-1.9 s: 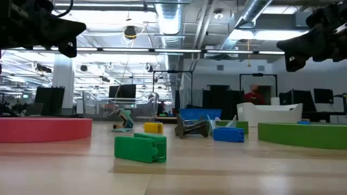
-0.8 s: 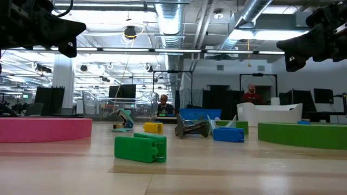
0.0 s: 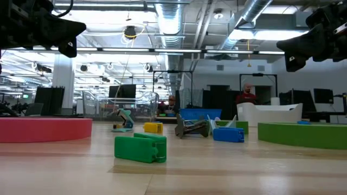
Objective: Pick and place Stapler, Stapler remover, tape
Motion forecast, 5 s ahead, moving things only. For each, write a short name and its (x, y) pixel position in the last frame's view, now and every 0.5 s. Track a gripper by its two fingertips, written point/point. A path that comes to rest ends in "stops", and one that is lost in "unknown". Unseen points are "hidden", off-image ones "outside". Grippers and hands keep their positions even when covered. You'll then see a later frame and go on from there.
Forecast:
robot's right gripper: (277, 46)/(277, 46) (277, 46)/(277, 46) (277, 42)/(277, 42) (281, 3)/(281, 3) outside outside outside outside (226, 12)/(226, 12) (217, 37)/(217, 37) (223, 54)/(225, 59)

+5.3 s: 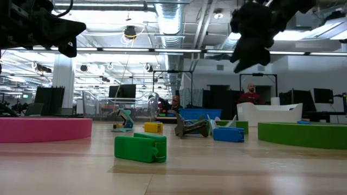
green tape roll: (219, 127) (219, 127) (219, 127) (219, 127) (219, 127) (220, 127) (223, 127) (216, 110) (200, 79) (184, 47) (174, 15)
robot's left gripper: (85, 27)/(85, 27) (86, 31)/(86, 31) (88, 38)/(88, 38) (89, 41)/(89, 41) (90, 43)/(90, 43) (90, 43)/(90, 43) stops
robot's right gripper: (231, 63)/(235, 73) (237, 74)/(242, 81) (236, 97)/(241, 101) (228, 112)/(235, 114) (228, 123)/(235, 124) (228, 125)/(234, 125) (230, 125)/(232, 125) (226, 119)/(228, 119) (208, 88)/(210, 90) (191, 55)/(194, 57) (180, 21)/(182, 24)

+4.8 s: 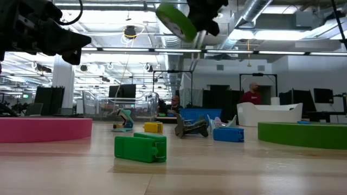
green tape roll: (176, 22) (172, 2) (170, 0) hidden hidden hidden hidden (156, 0) (154, 0) (151, 0) (148, 0)
robot's left gripper: (91, 41)/(90, 41) (91, 40)/(91, 40) (90, 13)/(90, 13) outside outside outside outside outside outside outside outside
robot's right gripper: (182, 31)/(184, 34) (177, 2)/(178, 6) outside outside outside outside outside outside outside outside outside

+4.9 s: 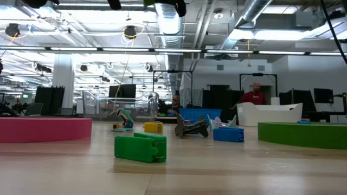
green tape roll: (149, 0) (145, 0) (141, 15) (138, 39) (137, 64) (137, 85) (138, 95) (142, 99) (147, 104) (149, 107) (149, 107)
robot's left gripper: outside outside outside (139, 25)/(141, 21) (143, 59)/(145, 56) (144, 81)/(147, 78) (144, 85)/(147, 82) (140, 89)/(148, 83) (140, 85)/(148, 79) (149, 43)/(149, 30) (140, 23)/(136, 5)

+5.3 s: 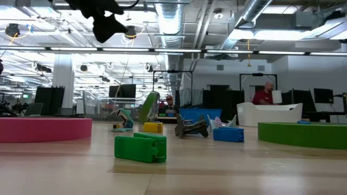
pink tape roll: (37, 129) (37, 129) (37, 129) (37, 129) (37, 129) (33, 130) (34, 115) (65, 87) (114, 68) (127, 73) (127, 79)
robot's left gripper: (126, 32)/(122, 15) (102, 61)/(98, 45) (82, 80)/(74, 61) (58, 106)/(42, 95) (55, 123)/(39, 121) (51, 125)/(42, 124) (50, 124)/(44, 123) (86, 85)/(84, 82) (114, 73)/(115, 71) (120, 70)/(123, 70) (115, 64)/(118, 65)

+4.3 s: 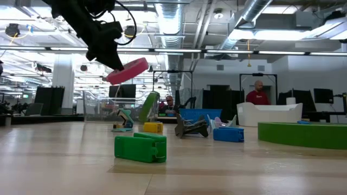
pink tape roll: (127, 71) (127, 77) (126, 83) (126, 89) (124, 96) (117, 118) stops
robot's left gripper: (121, 71)/(123, 71) (117, 65)/(120, 65) (114, 69)/(117, 69) (117, 84)/(120, 85) (117, 84)/(121, 86) (115, 84)/(124, 86) (130, 83)/(137, 83) (145, 77)/(144, 73) (143, 72)/(129, 73) (124, 95)/(106, 101) (120, 101)/(106, 107)

